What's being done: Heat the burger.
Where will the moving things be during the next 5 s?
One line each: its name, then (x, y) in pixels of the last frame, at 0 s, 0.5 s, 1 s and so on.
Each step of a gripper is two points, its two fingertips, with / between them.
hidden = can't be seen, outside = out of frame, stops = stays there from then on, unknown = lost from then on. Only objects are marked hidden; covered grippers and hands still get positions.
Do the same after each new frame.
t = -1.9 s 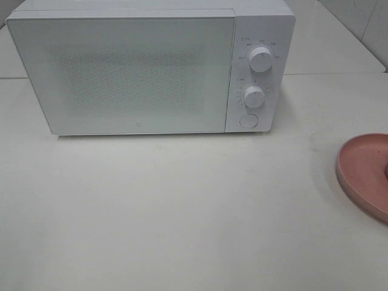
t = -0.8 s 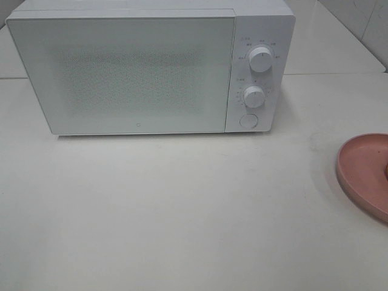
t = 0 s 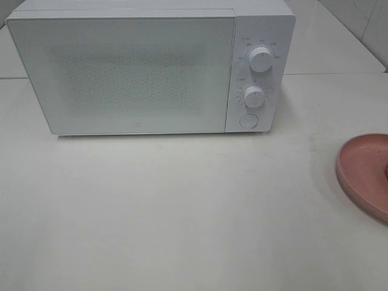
black robot gripper: outside outside outside (354, 59)/(359, 57) (328, 71)/(334, 68) (296, 94)/(302, 91) (274, 113)/(280, 111) (260, 123)/(266, 121) (268, 116)/(272, 118) (274, 122)/(276, 127) (271, 140)/(272, 146)

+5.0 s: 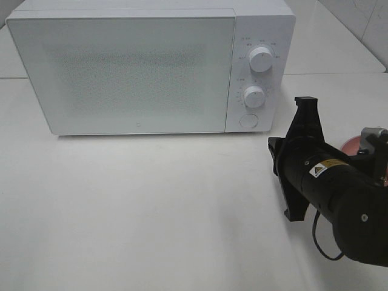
white microwave door: (127, 76) (127, 76) (127, 76) (127, 76) (127, 76) (127, 76) (121, 84) (109, 101) (96, 117) (80, 132) (74, 136)
black robot gripper: (271, 140)/(272, 146) (266, 145)/(267, 151) (257, 134)/(258, 139) (249, 125)/(251, 130) (246, 121)/(247, 126) (245, 120)/(246, 125) (244, 119)/(245, 124) (244, 119)/(245, 123) stops

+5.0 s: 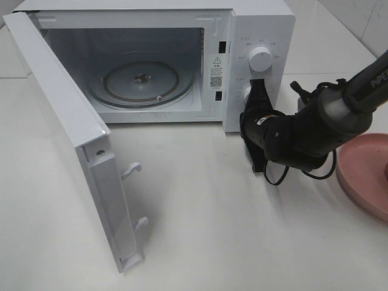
black robot gripper: (243, 116)/(244, 121) (244, 116)/(243, 122) (247, 136)/(245, 142) (275, 153)/(275, 158) (327, 165)/(338, 164) (365, 175)/(387, 169) (350, 176)/(387, 170) (335, 180)/(387, 174) (326, 188)/(384, 180) (321, 188)/(377, 180) (323, 194)/(375, 186)

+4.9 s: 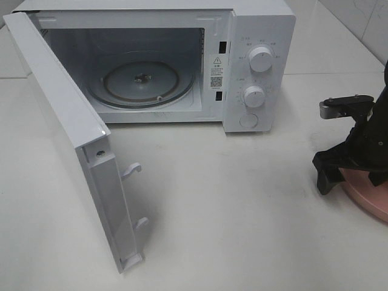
pink plate: (387, 179) (387, 179) (387, 179) (387, 180) (387, 178) (387, 176) hidden (387, 171) (387, 175) (387, 178) (381, 174)
black robot gripper: (323, 193)/(376, 185) (326, 196)/(370, 188) (337, 195)/(360, 188) (352, 194)/(362, 188) (359, 194)/(371, 187) (362, 197)/(375, 188) (374, 205)/(386, 195) (386, 209)/(387, 198) (387, 220)/(387, 208) (387, 232)/(387, 218) (387, 228)/(387, 214)

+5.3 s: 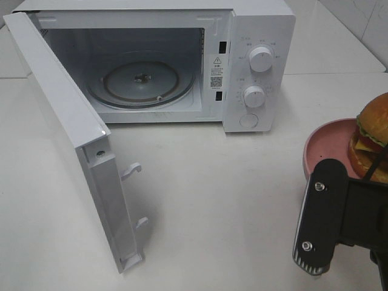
pink plate: (375, 171) (349, 168) (323, 162) (309, 162) (276, 170) (260, 143) (251, 144) (249, 149) (231, 152) (212, 153) (193, 136)
burger: (387, 141) (362, 133) (326, 120) (304, 117) (261, 122) (246, 100) (236, 104) (229, 111) (211, 116) (192, 119) (176, 104)
black robot gripper: (387, 221)/(387, 207) (380, 215)/(382, 201) (360, 207)/(362, 193) (347, 206)/(350, 193) (318, 217)/(320, 204) (304, 184)/(306, 172) (302, 181)/(304, 169) (301, 186)/(305, 174) (284, 191)/(289, 178) (264, 190)/(270, 178) (241, 168)/(244, 156)

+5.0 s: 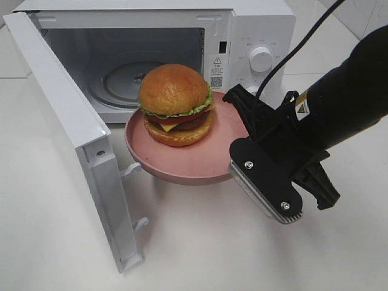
pink plate: (193, 136) (176, 126) (159, 116) (145, 107) (133, 99) (125, 90) (121, 81) (125, 76) (131, 75) stops
burger: (176, 104) (164, 98) (150, 86) (139, 79) (130, 70) (123, 63) (121, 55) (127, 51) (132, 51) stops
black robot gripper: (241, 168)/(244, 156) (218, 155)/(221, 144) (195, 141)/(198, 132) (176, 130)/(179, 121) (160, 119)/(162, 110) (148, 108)/(150, 99) (140, 97)/(142, 89) (141, 92)/(143, 85) (146, 92)/(147, 81) (152, 94)/(150, 77) (158, 94)/(154, 74)

